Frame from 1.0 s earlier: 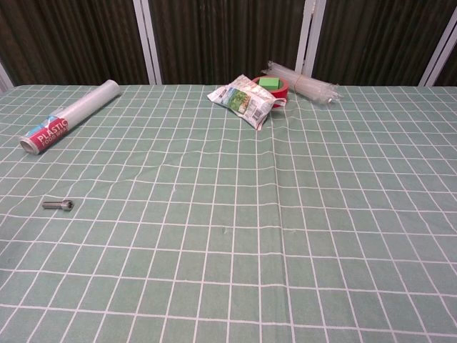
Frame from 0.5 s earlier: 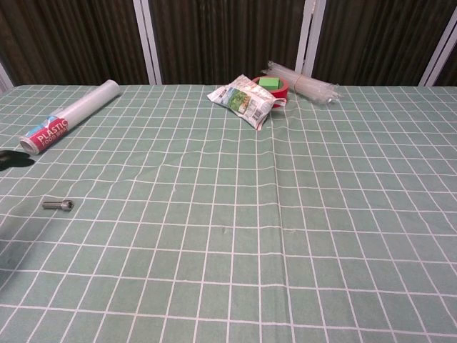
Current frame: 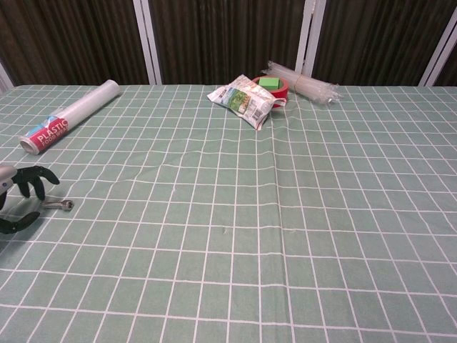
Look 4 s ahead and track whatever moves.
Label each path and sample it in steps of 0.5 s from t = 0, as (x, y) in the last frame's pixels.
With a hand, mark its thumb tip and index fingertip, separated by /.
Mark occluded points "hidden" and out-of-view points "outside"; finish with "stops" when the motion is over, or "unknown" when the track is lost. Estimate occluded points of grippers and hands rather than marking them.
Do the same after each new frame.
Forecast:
silver metal bolt: (59, 205) (59, 205) (59, 205) (60, 204) (63, 201) (66, 197) (74, 198) (78, 199) (79, 199)
left robot hand: (39, 213)/(59, 183) (36, 209)/(44, 198) (44, 209)/(50, 198) (48, 208)/(52, 200) (50, 202)/(50, 195) (53, 196)/(54, 189) (62, 194)/(63, 187) (70, 192)/(72, 185) (42, 184)/(37, 180)

